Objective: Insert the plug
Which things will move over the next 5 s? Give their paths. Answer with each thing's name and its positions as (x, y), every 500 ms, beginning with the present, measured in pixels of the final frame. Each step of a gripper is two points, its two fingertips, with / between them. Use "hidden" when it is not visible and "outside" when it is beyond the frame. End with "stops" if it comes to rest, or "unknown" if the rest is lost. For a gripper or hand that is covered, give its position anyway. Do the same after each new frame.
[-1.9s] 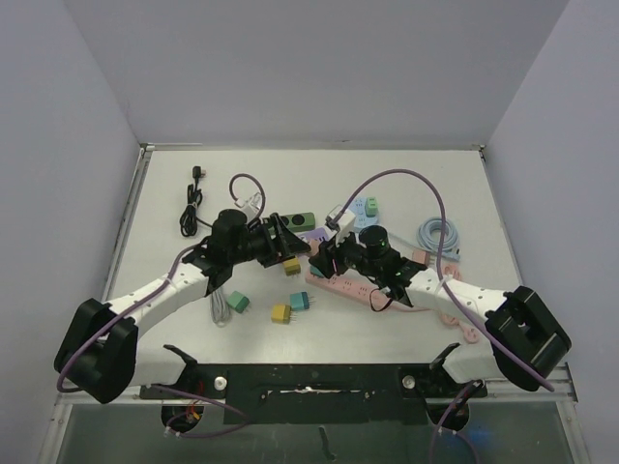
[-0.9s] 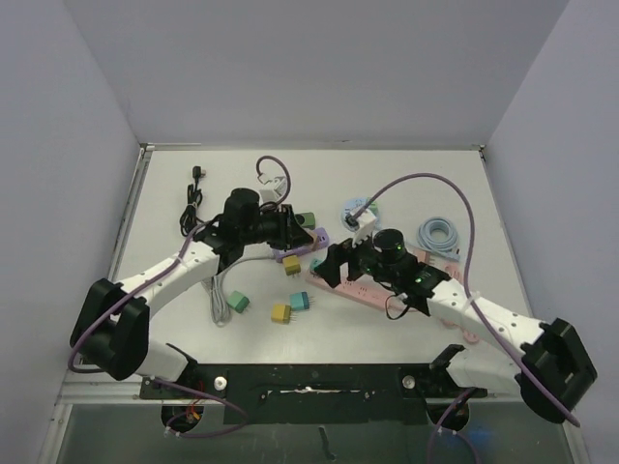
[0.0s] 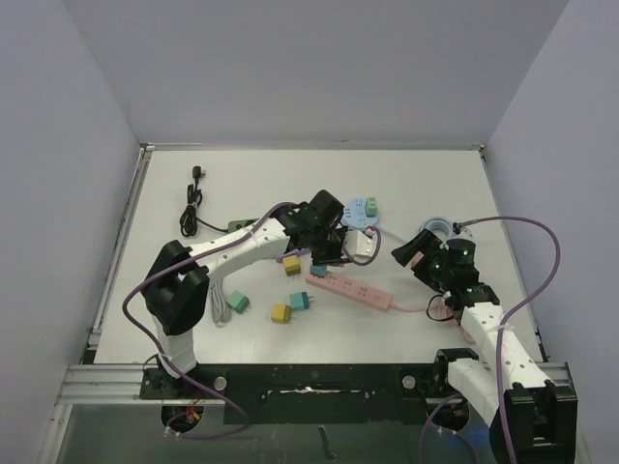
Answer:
robot's left gripper: (339, 257)/(339, 263) (336, 269)/(335, 274) (337, 268)/(335, 273) (335, 273)/(333, 278) (337, 272)/(334, 276) (336, 273)/(334, 277) (336, 271)/(334, 278) (338, 233)/(334, 257) (240, 191)/(264, 195) (214, 240)/(233, 230) (212, 246)/(230, 235)
robot's right gripper: (393, 253)/(413, 268) (392, 256)/(411, 272) (391, 256)/(410, 271) (391, 255)/(409, 271) (390, 256)/(409, 271) (390, 255)/(409, 270) (390, 255)/(408, 270) (393, 256)/(413, 270) (361, 240)/(388, 245) (294, 240)/(322, 232) (285, 255)/(308, 246)

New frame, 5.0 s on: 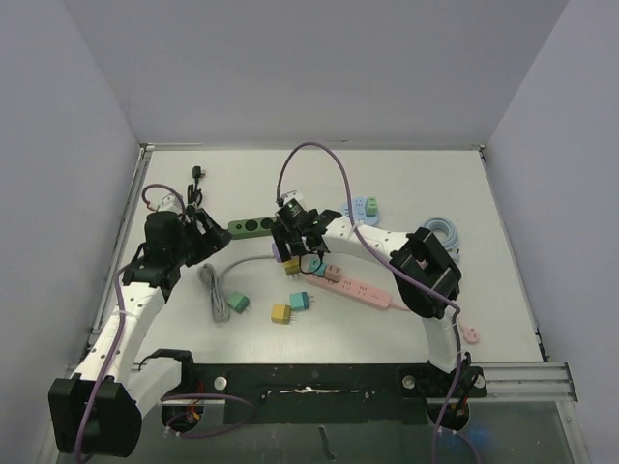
yellow plug: (291, 265) (292, 266) (296, 266) hidden (294, 253) (291, 256) (290, 256) (289, 254) (287, 231) (285, 214) (296, 214)
robot's left gripper: (212, 246)/(231, 235) (211, 247)/(229, 236) (213, 250)/(232, 239) (238, 240)/(252, 232) (274, 242)/(286, 238) (284, 255)/(292, 252) (288, 261)/(294, 259) (291, 264)/(294, 264) (284, 230)/(287, 234) (281, 209)/(282, 215) (295, 210)/(295, 216)
robot's right gripper: (286, 255)/(309, 246) (283, 263)/(302, 256) (284, 263)/(295, 259) (285, 243)/(294, 235) (287, 258)/(293, 247) (282, 263)/(287, 250) (278, 264)/(282, 251) (274, 272)/(285, 240) (318, 250)/(344, 231) (355, 238)/(385, 234) (359, 240)/(389, 239)

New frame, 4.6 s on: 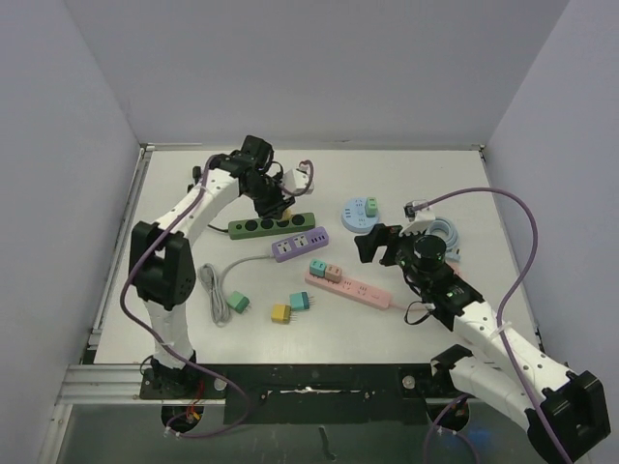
yellow plug: (284, 213) (298, 214) (298, 215) (299, 214) (299, 214) (298, 214) (298, 217) (298, 217) (298, 217) (298, 217) hidden
robot's left gripper: (281, 210)/(282, 216) (296, 210)/(297, 215) (297, 211)/(297, 217) (298, 211)/(298, 216) (299, 212)/(299, 217) (297, 212)/(298, 218) (294, 214)/(295, 219) (297, 215)/(298, 220) (297, 217)/(298, 222) (297, 220)/(298, 225) (298, 214)/(300, 220)
robot's right gripper: (356, 238)/(386, 235) (359, 240)/(389, 239) (359, 244)/(388, 244) (359, 244)/(388, 245) (359, 247)/(388, 247) (359, 248)/(388, 248) (358, 247)/(386, 248) stops

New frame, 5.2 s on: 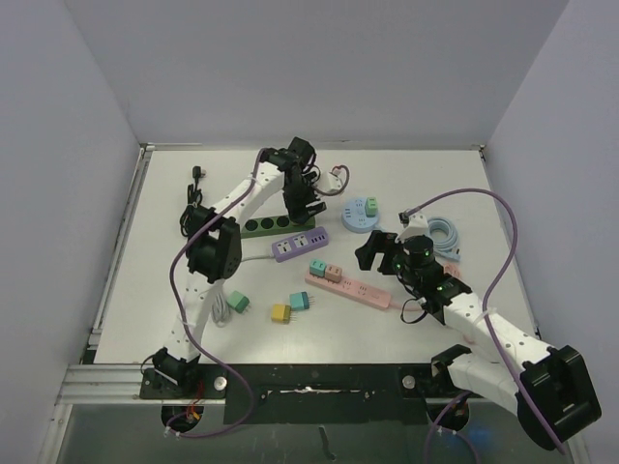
yellow plug: (280, 313) (280, 313) (280, 313) (280, 313) (280, 313) (280, 313) (280, 313) hidden hidden hidden (324, 245)
green power strip: (272, 225) (272, 225) (272, 225) (272, 226) (276, 234) (280, 241) stops
black bundled cord: (192, 205) (192, 205) (192, 205) (194, 205) (200, 229) (203, 247) stops
robot's left gripper: (301, 205)/(305, 222) (261, 169)/(277, 185) (216, 181)/(228, 179) (231, 219)/(237, 217) (239, 241)/(245, 240) (237, 247)/(243, 245) (211, 216)/(224, 211) (212, 219)/(226, 214) (215, 224)/(228, 220) (227, 227)/(244, 221) (281, 233)/(294, 233)
robot's right gripper: (357, 251)/(385, 253) (358, 248)/(386, 251) (360, 250)/(388, 256) (354, 251)/(382, 255) (312, 273)/(340, 261) (290, 306)/(307, 289) (275, 313)/(287, 295) (274, 326)/(282, 308) (279, 321)/(284, 309) (293, 280)/(302, 270) (319, 253)/(331, 244)

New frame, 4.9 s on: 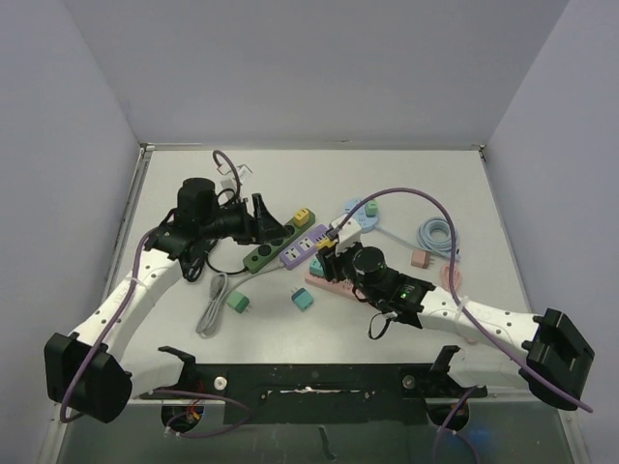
yellow plug: (326, 243) (319, 253) (317, 255) (299, 245) (278, 232) (283, 230) (290, 225) stops
robot's left gripper: (276, 232)/(289, 232) (309, 252)/(319, 251) (314, 264)/(318, 263) (299, 247)/(304, 248) (268, 234)/(274, 237) (282, 227)/(286, 232) stops
robot's right gripper: (319, 254)/(330, 246) (308, 265)/(317, 253) (307, 267)/(316, 256) (308, 267)/(332, 244) (339, 248)/(368, 244) (358, 244)/(385, 249) (359, 250)/(385, 255) (358, 252)/(384, 256) stops

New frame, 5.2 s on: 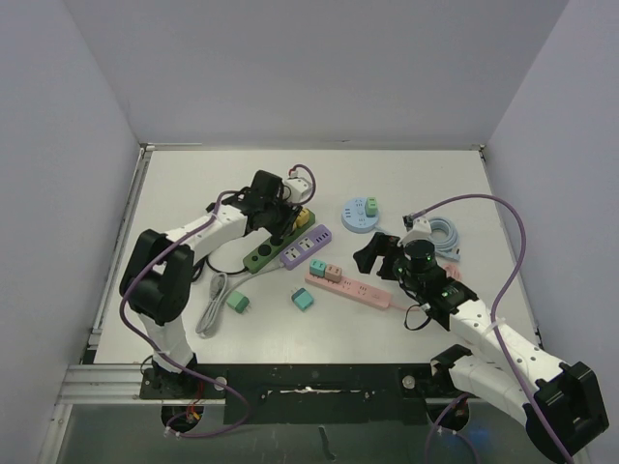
robot's left gripper: (286, 226)/(291, 230) (287, 225)/(292, 229) (286, 227)/(291, 231) (287, 233)/(291, 236) (287, 234)/(292, 238) (284, 227)/(292, 233) (277, 229)/(288, 237) (254, 199)/(276, 206) (219, 236)/(238, 228) (226, 246)/(244, 239) (231, 253)/(248, 246)
robot's right gripper: (355, 255)/(382, 259) (356, 257)/(382, 261) (356, 257)/(382, 261) (356, 257)/(382, 261) (356, 257)/(382, 261) (355, 257)/(382, 260) (355, 257)/(382, 260) (354, 260)/(382, 262) (296, 276)/(324, 263) (295, 295)/(320, 282) (296, 300)/(309, 292)

